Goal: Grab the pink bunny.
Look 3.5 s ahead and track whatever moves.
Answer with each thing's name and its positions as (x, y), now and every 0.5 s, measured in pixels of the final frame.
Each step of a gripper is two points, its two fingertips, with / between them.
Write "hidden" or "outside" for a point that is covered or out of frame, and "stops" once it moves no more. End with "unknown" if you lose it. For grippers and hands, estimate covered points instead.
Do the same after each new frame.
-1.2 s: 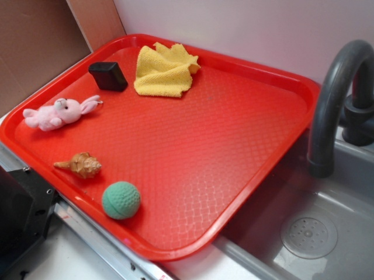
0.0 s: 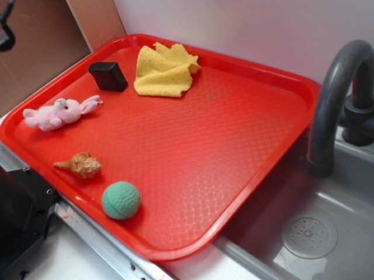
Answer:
pink plush bunny: (60, 114) (60, 114) (60, 114) (60, 113) (59, 111) (59, 110) (47, 85) (33, 44)
black robot gripper: (6, 47)/(0, 17) (13, 78)/(0, 43) (33, 102)/(3, 67) (52, 122)/(13, 88) (62, 142)/(32, 107) (64, 133)/(36, 102) (60, 102)/(26, 77) (57, 58)/(18, 45)

